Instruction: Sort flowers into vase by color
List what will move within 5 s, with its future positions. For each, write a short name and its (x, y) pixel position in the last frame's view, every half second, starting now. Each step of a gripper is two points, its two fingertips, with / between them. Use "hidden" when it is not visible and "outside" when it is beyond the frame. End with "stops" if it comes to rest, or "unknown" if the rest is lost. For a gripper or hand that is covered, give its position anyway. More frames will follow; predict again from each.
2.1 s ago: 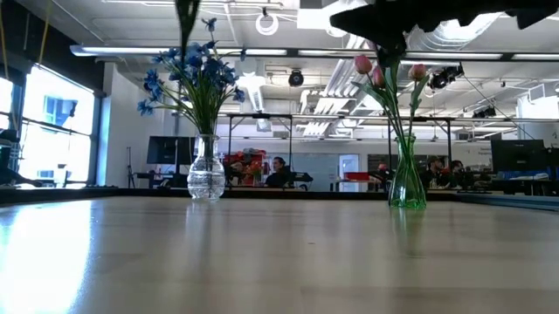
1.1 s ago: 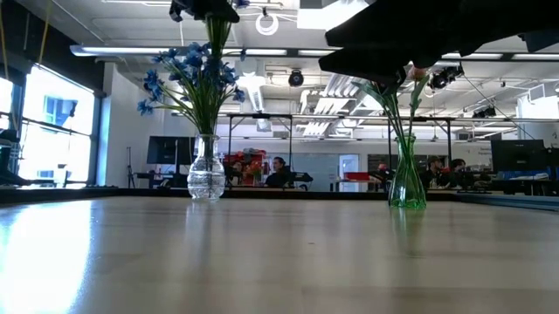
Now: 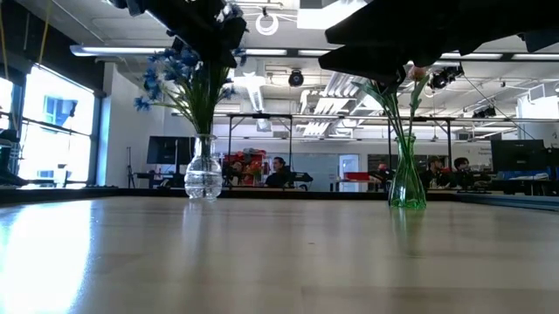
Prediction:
blue flower bunch: (212, 77) (209, 84) (211, 70) (211, 73) (209, 78) (207, 78) (205, 86) (206, 87) (208, 86) (205, 88) (190, 93)
blue flower bunch: (190, 93) (187, 94) (188, 93) (187, 94) (187, 90) (188, 87) (189, 91) (187, 93) (184, 93) (180, 94) (170, 96)
clear glass vase: (203, 171) (199, 171) (199, 171) (199, 171) (198, 171) (197, 171) (197, 171) (197, 171) (197, 171) (193, 171) (182, 171)
robot's left gripper: (236, 65)/(236, 65) (231, 81)/(236, 80) (228, 59)/(237, 54) (222, 78)/(232, 76) (217, 78)/(230, 70) (226, 48)/(237, 38) (216, 66)/(218, 65) (223, 42)/(228, 38) (219, 14)/(227, 5) (226, 49)/(232, 49) (231, 38)/(235, 36)
robot's right gripper: (326, 41)/(320, 63) (327, 41)/(321, 64) (327, 42)/(321, 65) (327, 44)/(321, 66) (328, 46)/(322, 67) (329, 49)/(323, 70) (329, 51)/(323, 72) stops

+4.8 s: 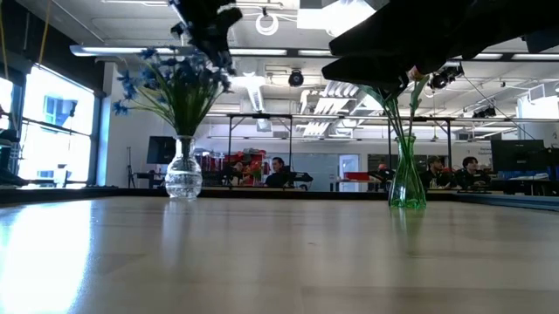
robot's left gripper: (224, 67)/(229, 68) (236, 3)/outside (170, 21)/(170, 16) (154, 118)/(155, 111) (173, 115)/(175, 110) (173, 115)/(175, 109) (172, 115)/(175, 110) (178, 115)/(181, 110) (206, 86)/(208, 79) (181, 51)/(180, 44) (137, 49)/(136, 47)
robot's right gripper: (330, 53)/(324, 74) (336, 54)/(329, 75) (459, 92)/(448, 107) (440, 160)/(440, 166) (410, 167)/(420, 166) (407, 166)/(418, 166) (435, 100)/(434, 102) (470, 17)/(470, 17) (468, 37)/(468, 37) stops

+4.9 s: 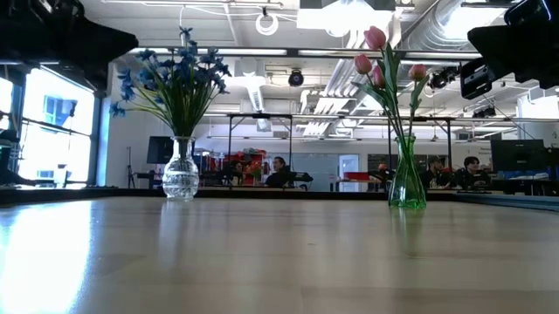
robot's left gripper: (139, 46)/(138, 44) (132, 44)/(132, 44) (126, 53)/(126, 53) (129, 67)/(129, 67) stops
robot's right gripper: (470, 38)/(470, 38) (471, 38)/(471, 38) (459, 54)/(459, 54) (441, 84)/(441, 84) stops

